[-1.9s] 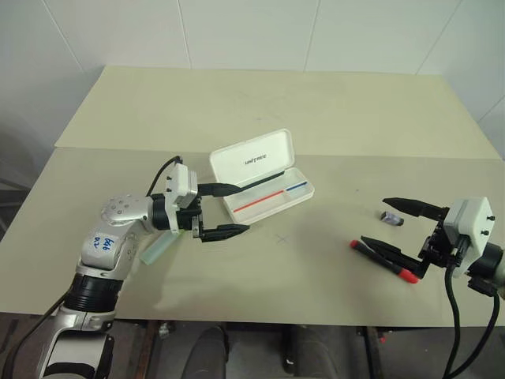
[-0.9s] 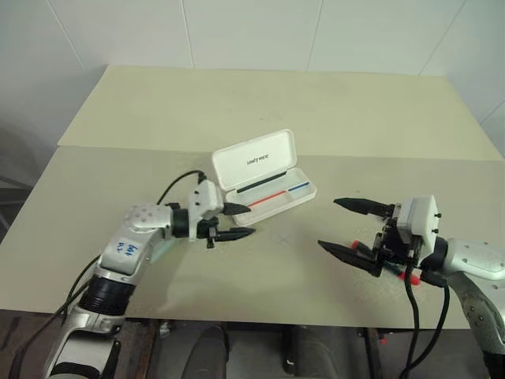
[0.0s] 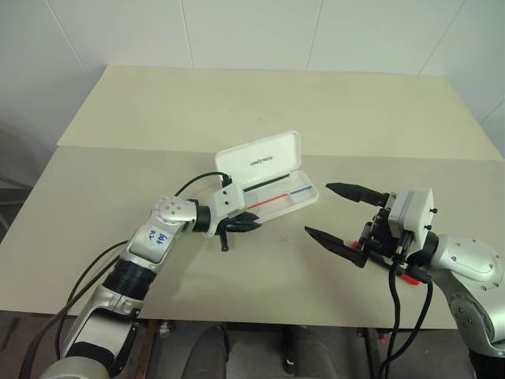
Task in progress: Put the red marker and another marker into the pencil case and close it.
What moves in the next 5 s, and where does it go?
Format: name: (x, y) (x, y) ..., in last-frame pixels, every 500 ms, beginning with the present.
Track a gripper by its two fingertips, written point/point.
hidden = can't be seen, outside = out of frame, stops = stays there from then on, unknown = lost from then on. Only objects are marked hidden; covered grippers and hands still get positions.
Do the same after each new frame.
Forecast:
white pencil case: (266, 178) (280, 189) (281, 208) (284, 215) (285, 215) (287, 215) (281, 215) (279, 215) (276, 213) stops
red and black marker: (386, 263) (386, 263) (386, 263) (386, 263) (387, 263) (388, 264) (382, 259) (380, 257) (378, 249) (327, 228) (281, 227)
small purple eraser: hidden (394, 220) (394, 220) (394, 220) (395, 220) (397, 220) (389, 217) (386, 216) (383, 214) hidden hidden
left gripper: (259, 217)/(261, 224) (259, 226)/(260, 231) (256, 245)/(256, 249) (256, 250)/(257, 258) (249, 236)/(251, 264) (229, 217)/(236, 259) (240, 210)/(244, 259) (236, 211)/(239, 261) (227, 210)/(232, 259) (209, 219)/(215, 267) (203, 219)/(210, 266)
right gripper: (325, 185)/(305, 227) (334, 197)/(316, 238) (358, 227)/(342, 270) (353, 221)/(338, 265) (341, 220)/(328, 264) (354, 226)/(342, 267) (398, 250)/(379, 280) (393, 249)/(377, 272) (384, 250)/(378, 260) (334, 226)/(332, 237) (289, 221)/(288, 233)

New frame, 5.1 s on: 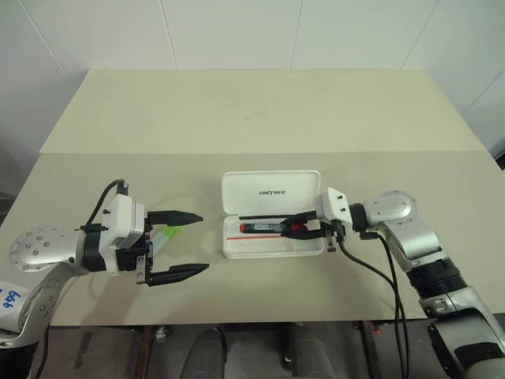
red and black marker: (273, 228) (266, 221) (266, 229) (263, 227) (264, 227) (264, 227) (264, 227) (270, 227) stops
green-capped highlighter: (157, 245) (151, 248) (151, 248) (149, 248) (151, 248) (151, 248) (148, 246) (163, 240) (214, 232) (243, 237) (255, 239)
left gripper: (203, 219)/(210, 265) (207, 217)/(214, 265) (211, 213)/(218, 261) (176, 205)/(193, 243) (151, 219)/(174, 248) (144, 237)/(169, 259) (142, 243)/(155, 250) (159, 237)/(171, 246) (215, 225)/(219, 242) (241, 229)/(245, 246) (250, 223)/(254, 246)
right gripper: (281, 221)/(280, 234) (274, 215)/(272, 227) (264, 208)/(270, 248) (316, 202)/(316, 250) (306, 213)/(311, 266) (294, 220)/(304, 275) (293, 221)/(303, 276) (314, 219)/(318, 266) (356, 230)/(351, 271) (353, 226)/(344, 270) (354, 219)/(343, 260)

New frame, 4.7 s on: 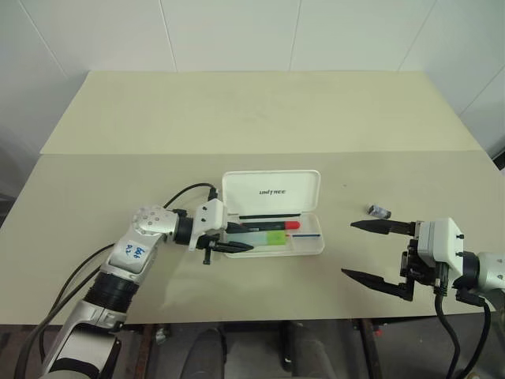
white pencil case: (272, 214) (272, 213) (272, 213) (272, 212) (267, 212) (261, 211) stops
red and black marker: (270, 227) (270, 227) (270, 227) (269, 227) (265, 226) stops
small purple eraser: (380, 212) (379, 211) (379, 211) (378, 210) (372, 208) (364, 205) (339, 212) (292, 231) (296, 233) (300, 236) (301, 240)
left gripper: (249, 230)/(254, 247) (251, 219)/(255, 245) (253, 209)/(255, 243) (255, 199)/(257, 239) (259, 193)/(261, 235) (260, 191)/(262, 235) (252, 195)/(254, 238) (237, 204)/(239, 245) (236, 205)/(239, 247) (236, 206)/(239, 248) (227, 202)/(232, 242)
right gripper: (350, 224)/(341, 269) (356, 215)/(344, 254) (361, 206)/(347, 239) (368, 197)/(353, 224) (374, 196)/(362, 217) (368, 202)/(360, 213) (342, 209)/(337, 217) (297, 227)/(294, 236) (301, 228)/(298, 238) (301, 221)/(301, 241) (306, 203)/(308, 243)

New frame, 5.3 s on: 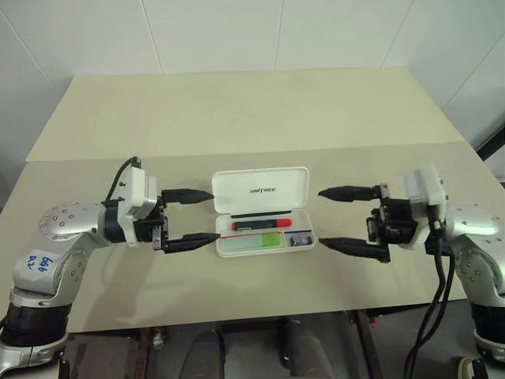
white pencil case: (263, 212) (265, 212) (265, 212) (265, 212) (265, 212) (265, 212) (267, 218) (270, 231) (273, 237) stops
red and black marker: (262, 224) (264, 225) (264, 225) (264, 225) (264, 225) (264, 225) (265, 228) (266, 232) (267, 234) hidden hidden
green-capped highlighter: (250, 241) (252, 242) (252, 242) (252, 242) (252, 242) (252, 242) (254, 245) (256, 249) (257, 249) hidden hidden
left gripper: (214, 196)/(221, 235) (195, 204)/(200, 242) (187, 203)/(193, 237) (179, 203)/(184, 224) (188, 198)/(189, 201) (210, 194)/(210, 197) (227, 193)/(228, 197) (241, 206)/(241, 209) (248, 224)/(249, 228) (259, 235)/(259, 238) (263, 236)/(263, 240)
right gripper: (318, 194)/(319, 240) (332, 208)/(334, 254) (350, 213)/(351, 254) (350, 207)/(349, 249) (347, 194)/(343, 236) (344, 192)/(339, 235) (341, 190)/(335, 233) (340, 189)/(332, 232) stops

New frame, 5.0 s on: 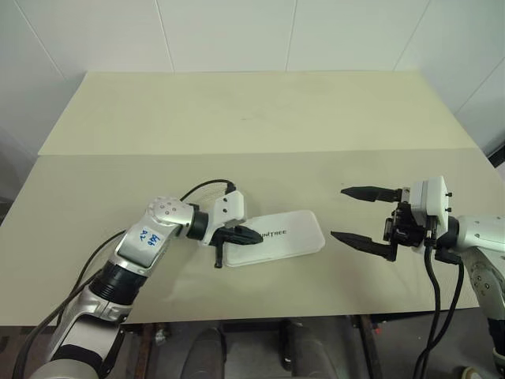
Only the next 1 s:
left gripper: (263, 236)/(263, 240) (238, 211)/(239, 220) (209, 182)/(218, 215)

